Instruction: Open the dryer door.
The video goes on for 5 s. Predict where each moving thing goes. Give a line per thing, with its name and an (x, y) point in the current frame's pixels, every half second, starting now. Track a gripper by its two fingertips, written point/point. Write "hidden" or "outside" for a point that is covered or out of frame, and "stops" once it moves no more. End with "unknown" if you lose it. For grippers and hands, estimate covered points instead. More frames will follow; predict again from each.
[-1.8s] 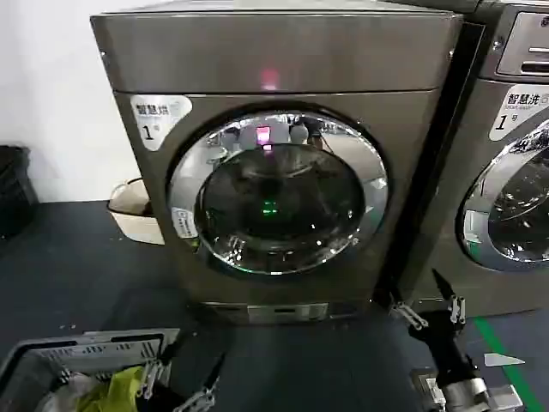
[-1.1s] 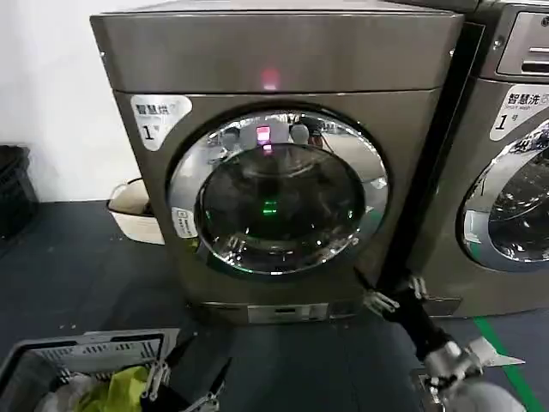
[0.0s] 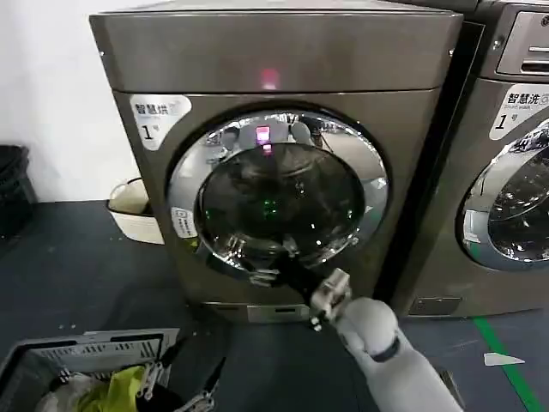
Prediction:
round chrome-rimmed dryer door: (278, 192) (278, 192) (278, 192) (278, 192) (278, 192) (276, 198) (274, 205) (273, 216) (276, 227) (280, 236) (285, 244)
left gripper: (188, 336)/(226, 356) (188, 337)/(226, 358) (189, 338)/(226, 359) (189, 339)/(226, 360) (187, 338)/(226, 358) (164, 328)/(201, 345) (136, 314)/(169, 329) (113, 288)/(147, 299) (115, 267)/(148, 277) (140, 257)/(171, 272) (171, 252)/(199, 275)
right gripper: (233, 263)/(264, 233) (202, 257)/(233, 223) (189, 248)/(217, 219) (179, 248)/(204, 219) (171, 252)/(198, 221) (165, 264)/(193, 228) (160, 279)/(188, 237) (173, 308)/(192, 259) (199, 342)/(206, 290) (227, 357)/(229, 305) (256, 359)/(255, 308)

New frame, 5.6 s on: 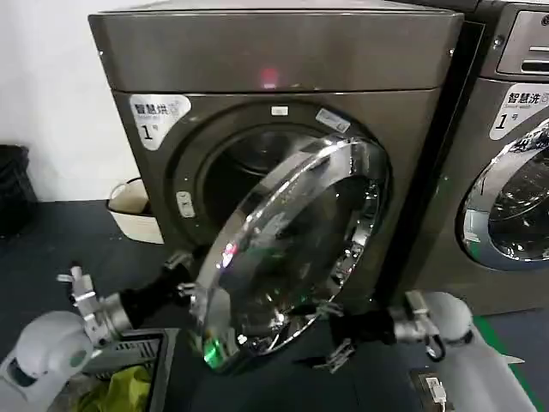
round chrome-rimmed dryer door: (291, 252) (313, 270) (340, 280) (383, 287) (421, 285) (450, 279) (480, 273) (488, 267) (490, 262) (490, 257) (489, 252)
left gripper: (208, 246)/(233, 279) (242, 257)/(269, 291) (277, 272)/(301, 311) (322, 284)/(342, 324) (358, 280)/(380, 318) (384, 267)/(410, 306) (410, 255)/(439, 293) (412, 244)/(442, 281) (413, 235)/(446, 272) (403, 232)/(434, 268) (384, 233)/(410, 268)
right gripper: (292, 361)/(287, 312) (364, 333)/(369, 292) (465, 312)/(473, 273) outside outside outside outside outside outside outside outside

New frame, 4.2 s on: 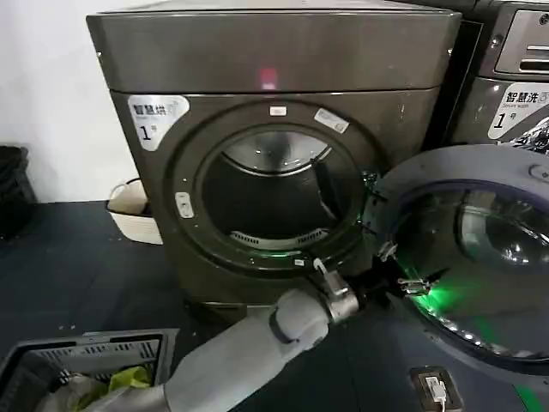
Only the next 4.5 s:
round chrome-rimmed dryer door: (491, 260) (490, 255) (489, 250) stops
left gripper: (415, 232)/(449, 269) (396, 232)/(425, 268) (376, 233)/(401, 268) (341, 240)/(361, 274) (246, 270)/(265, 302) (171, 295)/(191, 323) (130, 322)/(142, 354) outside outside outside

